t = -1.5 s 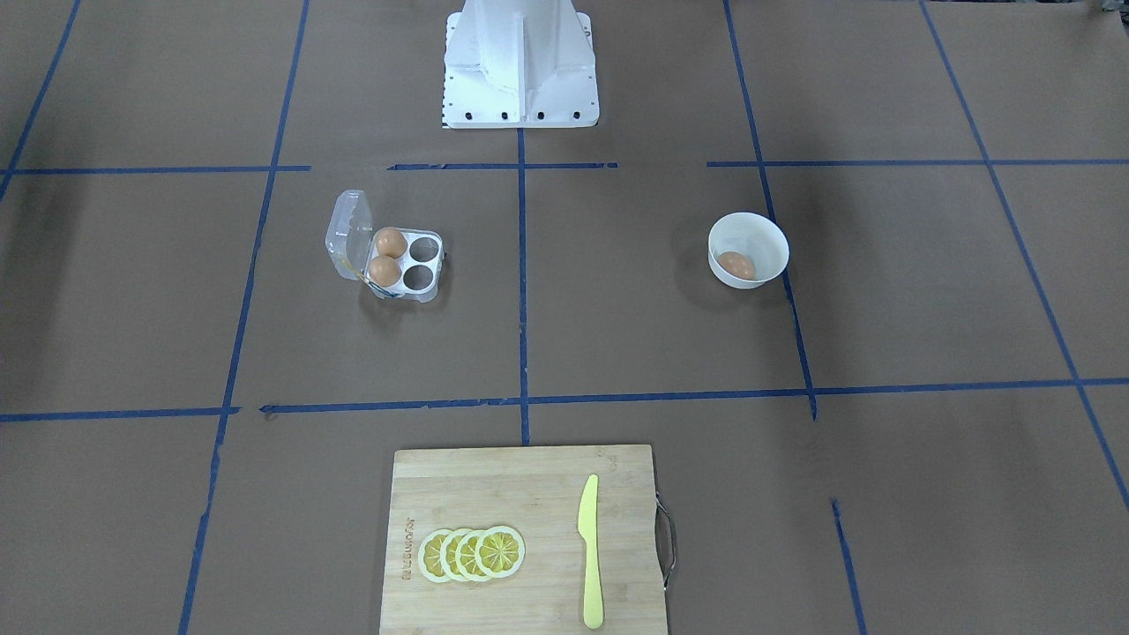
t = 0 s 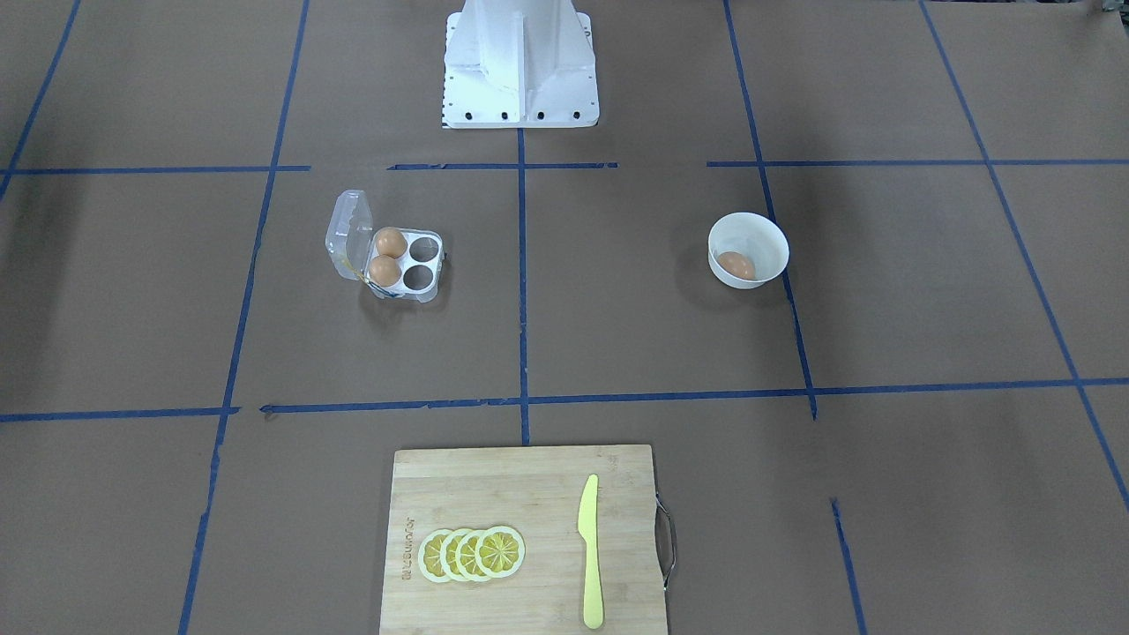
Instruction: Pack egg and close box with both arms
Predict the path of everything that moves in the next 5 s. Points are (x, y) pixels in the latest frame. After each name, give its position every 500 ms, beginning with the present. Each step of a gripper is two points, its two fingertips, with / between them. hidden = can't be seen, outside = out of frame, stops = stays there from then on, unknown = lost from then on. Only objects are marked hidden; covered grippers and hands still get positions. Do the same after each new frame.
robot's left gripper: outside outside outside outside outside outside/(1112, 229) (1022, 259)/(963, 233) (846, 248)/(792, 235) (760, 238)/(709, 242) (753, 238)/(707, 247) (756, 244)/(720, 254)

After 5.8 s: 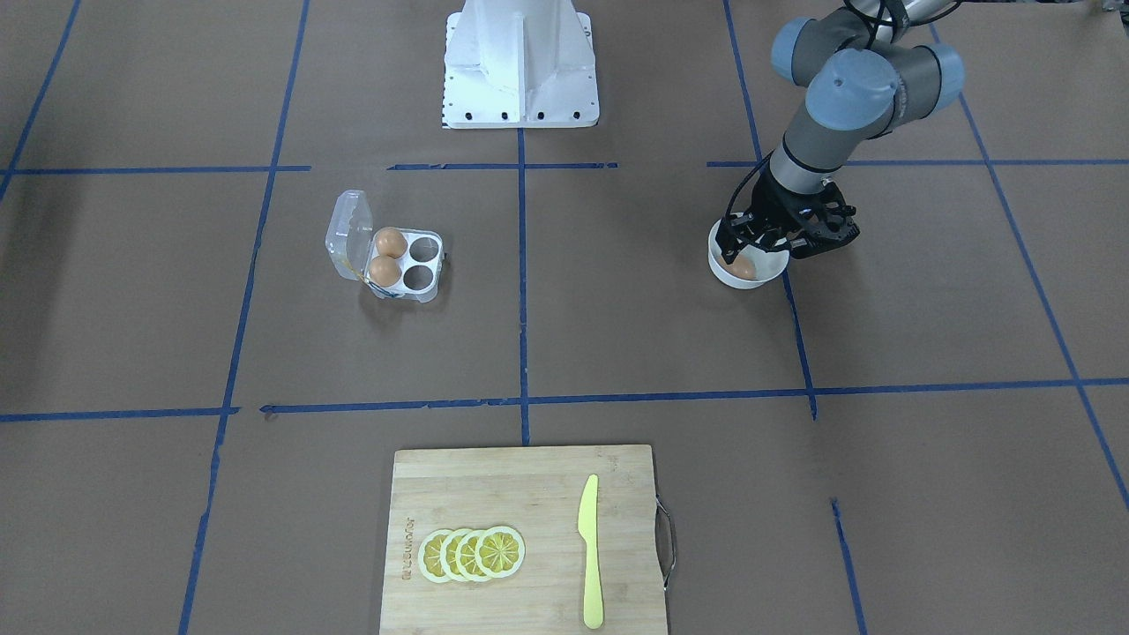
brown egg: (739, 266) (741, 267) (743, 268) (746, 268) (746, 268) (746, 268) (749, 270) (751, 271) (748, 264) (743, 253) (738, 242)

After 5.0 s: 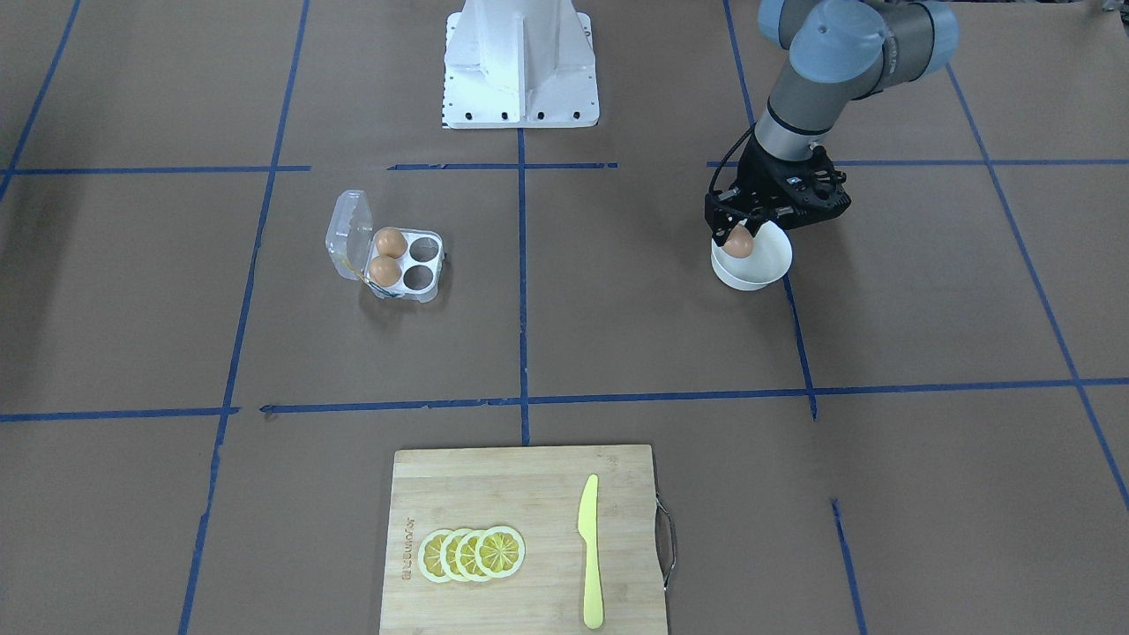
brown egg: (737, 242) (629, 232) (526, 224) (477, 225) (428, 226) (414, 231) (419, 239) stops
robot's left gripper: (745, 236)/(718, 244) (655, 232)/(626, 236) (509, 224)/(479, 226) (429, 227)/(397, 226) (423, 226)/(391, 225) (425, 227)/(392, 226) (430, 227)/(389, 226) (454, 232)/(413, 229) (576, 247)/(536, 238) (703, 296)/(660, 285) (772, 333)/(727, 322)
robot's right gripper: outside outside outside outside outside outside outside outside outside (197, 284)/(143, 292) (370, 260)/(318, 266)

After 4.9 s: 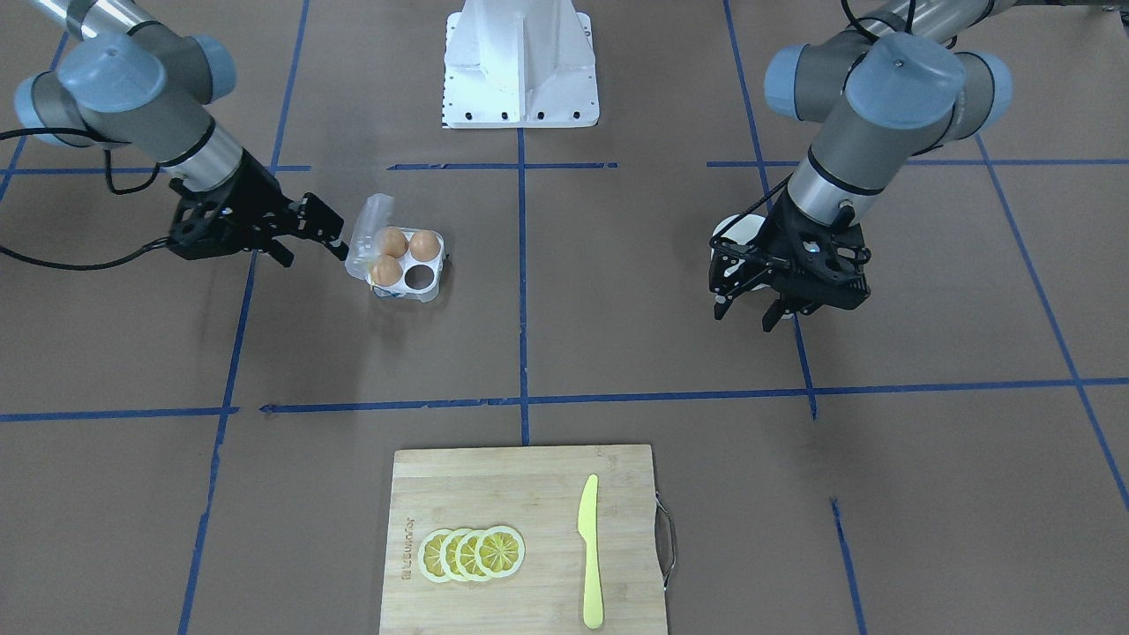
robot's left gripper: (763, 328)/(718, 317) (807, 341)/(761, 329) (981, 334)/(930, 316) outside/(1089, 273) outside/(1126, 241) outside/(1127, 226) outside outside outside outside outside
robot's right gripper: (342, 262)/(290, 268) (420, 250)/(363, 254) (336, 238)/(276, 236) (95, 251)/(29, 253) outside outside outside outside outside outside outside

